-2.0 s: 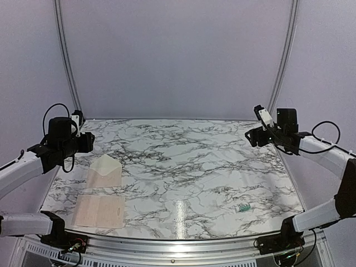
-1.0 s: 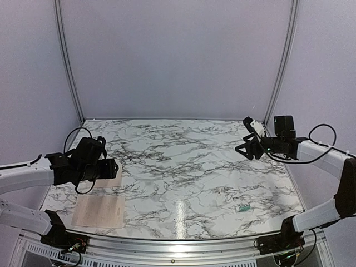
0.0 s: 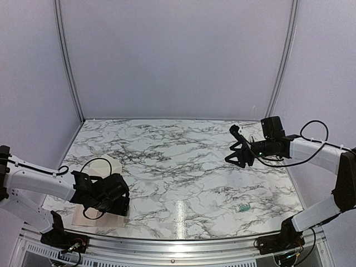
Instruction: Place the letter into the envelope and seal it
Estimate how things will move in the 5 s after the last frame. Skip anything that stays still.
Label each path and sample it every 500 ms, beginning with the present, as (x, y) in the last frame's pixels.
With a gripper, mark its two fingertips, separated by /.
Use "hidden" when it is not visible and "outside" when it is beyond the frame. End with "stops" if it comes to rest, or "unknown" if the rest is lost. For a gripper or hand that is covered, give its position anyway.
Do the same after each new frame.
folded paper letter: (100, 211) (139, 211) (169, 211) (169, 211) (168, 211) (166, 209) (167, 204) (169, 200) (168, 198) stops
robot's left gripper: (110, 204)/(129, 208) (159, 204)/(176, 211) (165, 196)/(183, 208) (127, 203)/(142, 198) (133, 208)/(146, 199) (135, 210)/(148, 197) (144, 197)/(159, 187) (143, 192)/(157, 182) (143, 190)/(155, 178) (133, 176)/(148, 169) (147, 177)/(162, 172)
robot's right gripper: (225, 159)/(230, 149) (225, 160)/(230, 150) (224, 161)/(229, 151) (200, 190)/(199, 188) (191, 209)/(191, 209) (189, 208)/(189, 208) (188, 208)/(188, 208) (189, 204)/(189, 204) (192, 201)/(192, 199) (192, 199)/(192, 197) (190, 204)/(190, 203)

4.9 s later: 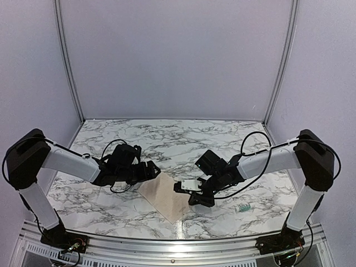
folded paper letter: (166, 197) (167, 198) (171, 201) (174, 203) (178, 204) (180, 203) (180, 203) (178, 202) (175, 200) (175, 196) (175, 194)
robot's left gripper: (144, 176)/(160, 171) (153, 182)/(168, 177) (156, 183)/(169, 178) (156, 189)/(169, 184) (154, 192)/(169, 186) (145, 205)/(160, 201) (147, 213)/(163, 205) (159, 210)/(174, 197) (158, 194)/(171, 184) (161, 186)/(166, 182) (162, 184)/(164, 182)
robot's right gripper: (190, 204)/(190, 203) (190, 204)/(190, 203) (189, 204)/(189, 202) (190, 207)/(190, 199) (191, 203)/(191, 195) (189, 195)/(189, 186) (205, 203)/(205, 194) (200, 207)/(200, 199) stops

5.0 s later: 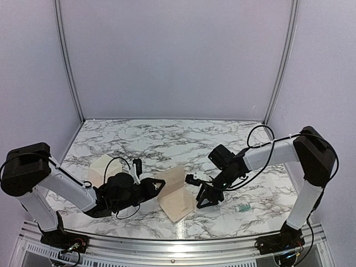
folded paper letter: (175, 194) (180, 190) (187, 191) (188, 192) (190, 191) (193, 183) (191, 174) (191, 170) (187, 170) (192, 174) (195, 183)
robot's left gripper: (162, 184)/(164, 182) (171, 171)/(171, 171) (185, 181)/(185, 181) (187, 180)/(188, 180) (186, 177)/(186, 177) (155, 171)/(172, 183) (157, 178)/(173, 188) (174, 176)/(177, 179) (170, 175)/(170, 175) (174, 170)/(174, 170) (176, 177)/(176, 177)
robot's right gripper: (198, 206)/(198, 200) (209, 174)/(208, 164) (211, 167)/(207, 147) (210, 182)/(205, 169) (207, 176)/(207, 176) (205, 169)/(205, 169) (203, 158)/(203, 158) (204, 155)/(204, 155) (209, 175)/(206, 164) (221, 167)/(216, 154) (213, 169)/(208, 153)

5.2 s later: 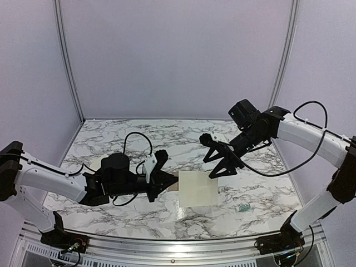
folded paper letter: (196, 187) (192, 184) (188, 186) (184, 188) (184, 186) (184, 179) (180, 159) (179, 139) (177, 120) (179, 122) (183, 136)
robot's left gripper: (178, 179)/(178, 179) (176, 175)/(176, 175) (168, 170)/(172, 177) (160, 159)/(170, 173) (180, 169)/(188, 181) (186, 178)/(186, 178) (173, 143)/(174, 144) (170, 119)/(171, 119) (168, 118)/(169, 118) (168, 118)/(169, 118) (157, 133)/(167, 134)
robot's right gripper: (210, 176)/(206, 162) (211, 183)/(208, 176) (209, 180)/(209, 180) (204, 187)/(204, 187) (202, 183)/(202, 183) (204, 183)/(203, 181) (216, 162)/(216, 150) (205, 129)/(202, 124) (198, 121)/(192, 119) (193, 119)/(191, 119) (196, 125)/(196, 125)

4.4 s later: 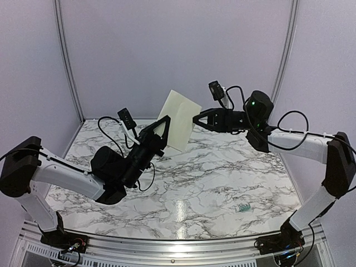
folded paper letter: (178, 121) (183, 134) (186, 145) (186, 153) (186, 161) (188, 161) (190, 161) (209, 169) (209, 169) stops
pink envelope with cream flap: hidden hidden hidden hidden hidden hidden hidden (105, 173) (105, 173) (121, 174) (142, 174)
robot's left gripper: (168, 118)/(168, 118) (160, 132)/(168, 132) (161, 149)/(174, 156) (174, 163)/(177, 166) (179, 165)/(179, 165) (181, 164)/(181, 164) (167, 158)/(175, 163) (86, 158)/(104, 150) (79, 179)/(97, 170) (93, 174)/(109, 167) (127, 180)/(142, 176)
robot's right gripper: (194, 119)/(191, 119) (196, 122)/(196, 122) (196, 146)/(196, 146) (195, 157)/(195, 157) (196, 163)/(193, 158) (196, 163)/(193, 160) (196, 158)/(196, 158) (214, 168)/(214, 168) (214, 168)/(214, 168) (214, 169)/(214, 169) (213, 171)/(213, 171)

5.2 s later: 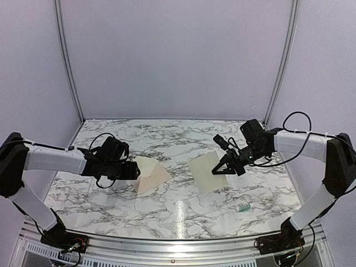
folded paper letter: (208, 172) (208, 173) (209, 172) (210, 170) (199, 169) (185, 172) (180, 179) (178, 180) (175, 183) stops
pink envelope with cream flap: (149, 175) (149, 174) (150, 172) (152, 168) (162, 174) (172, 184) (173, 192) (172, 193) (170, 194) (172, 195) (173, 192)
robot's left gripper: (124, 173)/(139, 172) (127, 162)/(137, 162) (136, 164)/(140, 163) (141, 160)/(141, 160) (156, 147)/(156, 147) (170, 169)/(170, 169) (171, 176)/(171, 176) (172, 178)/(172, 178) (172, 179)/(172, 179) (173, 179)/(173, 179) (173, 175)/(173, 175)
robot's right gripper: (213, 172)/(213, 172) (213, 173)/(213, 173) (213, 173)/(213, 173) (214, 174)/(214, 174) (211, 147)/(211, 147) (189, 179)/(189, 179) (187, 175)/(187, 174) (187, 172)/(187, 172) (183, 178)/(183, 177) (182, 172)/(182, 172) (179, 177)/(179, 176)

